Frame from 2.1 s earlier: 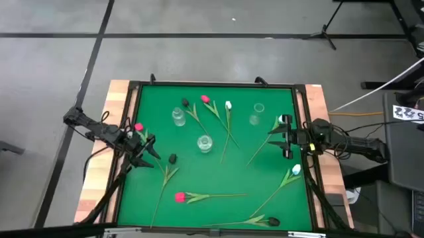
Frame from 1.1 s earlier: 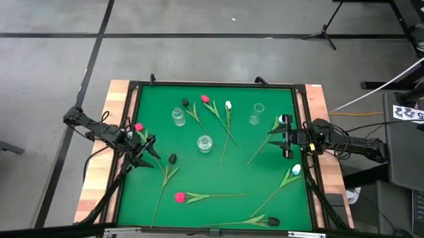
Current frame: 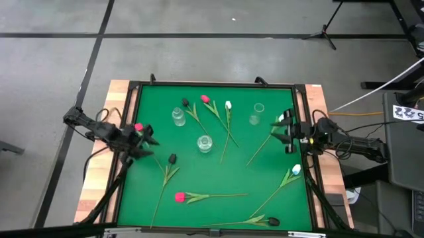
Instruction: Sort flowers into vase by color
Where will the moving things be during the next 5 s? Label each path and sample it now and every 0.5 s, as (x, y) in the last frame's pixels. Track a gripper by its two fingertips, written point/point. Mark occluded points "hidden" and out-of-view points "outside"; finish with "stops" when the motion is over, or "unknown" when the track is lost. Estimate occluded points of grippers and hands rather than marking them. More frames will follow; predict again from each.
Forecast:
red tulip: (149, 146) (149, 146) (149, 146) (149, 146) (149, 146) (149, 146) (149, 146) (149, 146) (159, 135) (164, 101) (159, 88)
robot's left gripper: (159, 144)/(153, 153) (148, 133)/(140, 138) (150, 114)/(144, 117) (156, 117)/(160, 122) (148, 136)/(157, 135) (152, 153)/(161, 152) (144, 152)/(152, 149) (149, 148)/(152, 147) (160, 137)/(160, 137) (167, 105)/(167, 105) (159, 81)/(159, 81)
robot's right gripper: (270, 133)/(270, 124) (271, 120)/(272, 113) (271, 120)/(272, 114) (271, 120)/(272, 114) (271, 120)/(272, 114) (271, 122)/(271, 115) stops

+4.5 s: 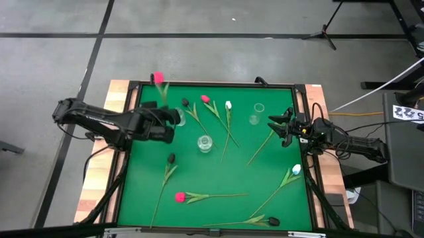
red tulip: (164, 101) (159, 88) (157, 80) (161, 79) (165, 79) (168, 80) (173, 85) (173, 91) (175, 98) (179, 103) (178, 100)
robot's left gripper: (167, 105)/(167, 105) (159, 81)/(159, 81) (165, 89)/(165, 89) (180, 82)/(180, 82) (174, 84)/(174, 84) (171, 86)/(171, 86) (176, 89)/(176, 89) (174, 94)/(175, 95) (176, 98)/(178, 100) (174, 97)/(180, 104) (170, 93)/(176, 97)
robot's right gripper: (268, 124)/(268, 117) (268, 122)/(269, 116) (268, 121)/(269, 115) (268, 119)/(270, 113) (269, 118)/(270, 113) (269, 116)/(271, 111) (270, 114)/(272, 109) (271, 114)/(273, 109) (269, 117)/(271, 111) stops

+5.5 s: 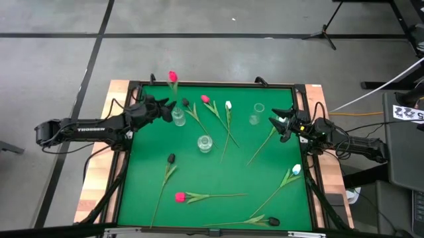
red tulip: (219, 119) (219, 119) (219, 119) (219, 119) (219, 119) (217, 113) (212, 99) (207, 84) (200, 81) (192, 92) (190, 95)
robot's left gripper: (169, 99)/(176, 102) (169, 99)/(175, 102) (167, 97)/(172, 99) (167, 98)/(172, 100) (168, 101)/(173, 103) (168, 101)/(173, 103) (170, 104)/(174, 106) (170, 106)/(170, 110) (166, 100)/(164, 107) (176, 97)/(175, 106) (184, 97)/(184, 107)
robot's right gripper: (269, 118)/(272, 110) (268, 110)/(273, 100) (230, 114)/(232, 104) (216, 117)/(218, 108) (218, 121)/(221, 113) (219, 119)/(220, 118) (215, 114)/(215, 113) (213, 86)/(213, 86) (199, 89)/(199, 89) (195, 93)/(195, 93) (194, 97)/(194, 96)

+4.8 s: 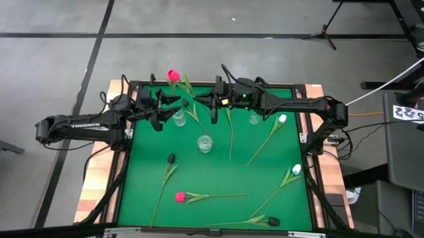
red tulip: (191, 93) (190, 97) (190, 95) (190, 92) (188, 93) (187, 94) (189, 96) (169, 84) (160, 88) stops
robot's left gripper: (181, 97)/(181, 107) (187, 94)/(187, 104) (189, 95)/(189, 105) (195, 98)/(195, 108) (198, 98)/(198, 108) (198, 101)/(199, 104) (198, 101)/(198, 101) (176, 91)/(176, 91) (168, 93)/(168, 93) stops

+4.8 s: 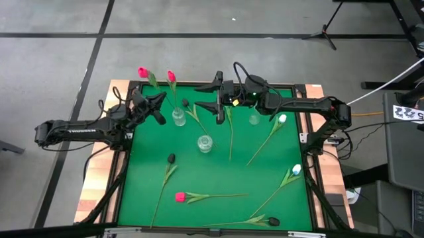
red tulip: (159, 90) (163, 93) (167, 97) (168, 101) (167, 108) stops
red tulip: (208, 196) (208, 196) (208, 196) (208, 196) (208, 196) (208, 196) (208, 196) (208, 196) (208, 196) (208, 196) (203, 188)
robot's left gripper: (166, 93)/(166, 93) (171, 96)/(171, 96) (172, 101)/(172, 101) (174, 104)/(175, 105) (174, 103)/(178, 109) (168, 102)/(175, 111) (158, 109)/(164, 117) (164, 120)/(166, 128) (165, 122)/(167, 130) stops
robot's right gripper: (195, 102)/(195, 89) (195, 102)/(195, 90) (195, 102)/(195, 90) (195, 104)/(195, 92) (195, 107)/(194, 94) (201, 119)/(199, 108) (205, 150)/(202, 139) (204, 182)/(201, 171) (208, 201)/(204, 191) (212, 200)/(209, 189) (213, 193)/(213, 191)

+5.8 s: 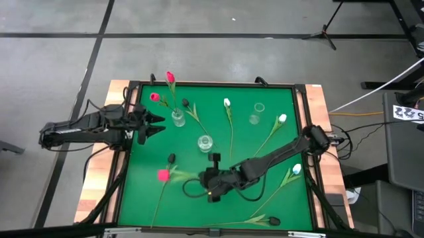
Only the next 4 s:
red tulip: (195, 176) (187, 138) (180, 111) (170, 113) (169, 114) (168, 114) (168, 114) (159, 100) (146, 98)
robot's left gripper: (165, 120)/(166, 128) (161, 113)/(159, 121) (162, 103)/(159, 115) (179, 108)/(177, 121) (180, 108)/(178, 121) (179, 112)/(179, 118) (180, 115)/(179, 115) (170, 106)/(170, 106) (158, 105)/(158, 105)
robot's right gripper: (199, 174)/(199, 173) (193, 134)/(193, 134) (178, 109)/(178, 109) (173, 114)/(173, 114) (170, 116)/(170, 116) (170, 116)/(170, 116) (170, 117)/(171, 115) (177, 112)/(179, 98) (184, 110)/(186, 98)

